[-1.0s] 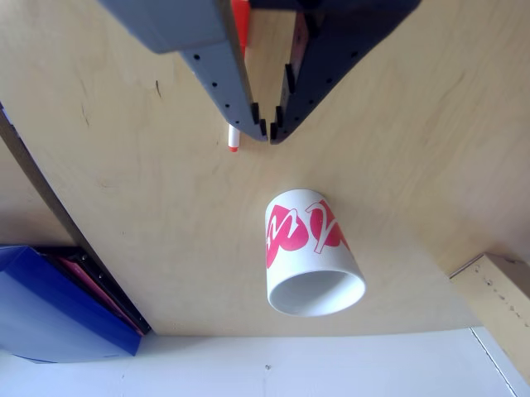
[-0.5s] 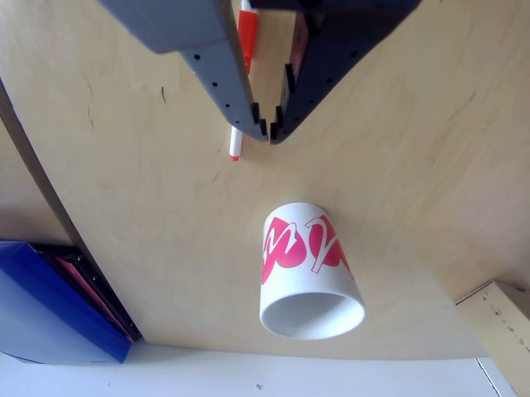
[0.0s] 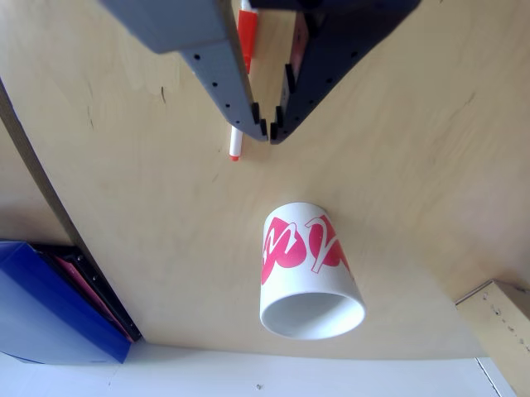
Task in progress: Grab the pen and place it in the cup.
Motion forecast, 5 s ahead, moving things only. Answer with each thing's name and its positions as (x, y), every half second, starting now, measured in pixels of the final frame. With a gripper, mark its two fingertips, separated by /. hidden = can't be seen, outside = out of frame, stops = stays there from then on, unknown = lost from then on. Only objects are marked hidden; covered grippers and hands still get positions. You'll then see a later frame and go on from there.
red and white marker pen: (242, 79) (242, 79) (242, 91) (244, 87) (237, 98) (231, 116) (227, 130) (231, 140) (234, 140) (263, 138) (263, 138)
grey and black gripper: (265, 140)/(274, 143) (263, 141)/(274, 143) (142, 136)/(274, 143) (137, 136)/(274, 143) (137, 136)/(274, 143) (137, 136)/(274, 143) (138, 136)/(274, 143) (138, 136)/(274, 143) (210, 145)/(274, 143) (252, 143)/(275, 143) (252, 143)/(275, 143)

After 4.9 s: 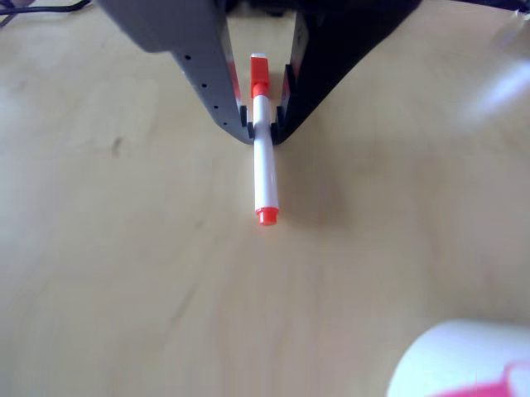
red and white marker pen: (263, 138) (263, 138) (263, 138) (263, 138) (263, 138) (263, 138) (263, 138) (263, 138) (265, 124) (271, 88) (275, 60)
grey and black gripper: (252, 143)/(275, 143) (252, 143)/(275, 143) (252, 143)/(275, 143) (252, 143)/(275, 143) (252, 143)/(275, 143) (252, 143)/(275, 143) (252, 143)/(275, 143) (252, 143)/(275, 143) (241, 143)/(275, 143) (214, 144)/(274, 143) (193, 145)/(274, 143)

